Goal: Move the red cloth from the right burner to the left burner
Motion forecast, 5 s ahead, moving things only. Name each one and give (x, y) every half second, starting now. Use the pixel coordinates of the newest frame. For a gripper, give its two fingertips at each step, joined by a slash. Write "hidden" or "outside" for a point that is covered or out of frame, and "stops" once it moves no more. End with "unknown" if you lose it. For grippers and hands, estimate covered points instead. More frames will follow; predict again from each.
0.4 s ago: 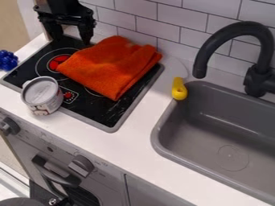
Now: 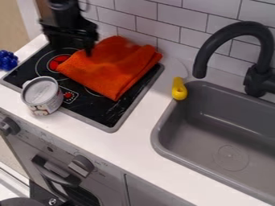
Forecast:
red-orange folded cloth: (110, 66) (110, 66) (110, 66) (110, 66) (111, 64) (86, 59) (68, 59) stops
black robot gripper: (58, 50)/(89, 55) (75, 54)/(95, 58) (93, 59)/(101, 60) (105, 69)/(108, 69) (107, 69)/(110, 70) (78, 63)/(81, 64) (59, 65)/(63, 65) (60, 62)/(68, 62) (61, 58)/(73, 59) (55, 48)/(75, 50) (49, 38)/(77, 41)

